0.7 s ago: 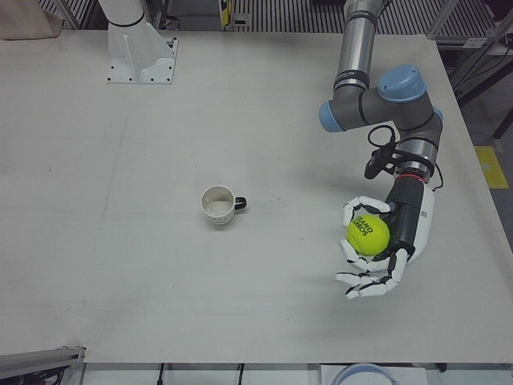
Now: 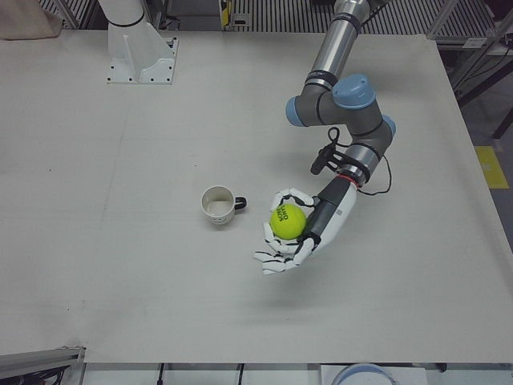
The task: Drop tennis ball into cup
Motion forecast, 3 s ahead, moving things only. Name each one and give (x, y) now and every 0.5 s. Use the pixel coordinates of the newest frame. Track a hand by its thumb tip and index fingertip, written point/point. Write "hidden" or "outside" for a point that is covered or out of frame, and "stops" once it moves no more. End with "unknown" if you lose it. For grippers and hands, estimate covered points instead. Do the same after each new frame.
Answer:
yellow tennis ball: (288, 221) (256, 215) (228, 210) (224, 207) (220, 204) stops
five-fingered robot hand: (272, 210)/(265, 224) (243, 204)/(235, 216) (218, 197)/(208, 210) (213, 187)/(202, 214) (208, 177)/(195, 219) (206, 170)/(192, 227) (216, 179)/(214, 255)

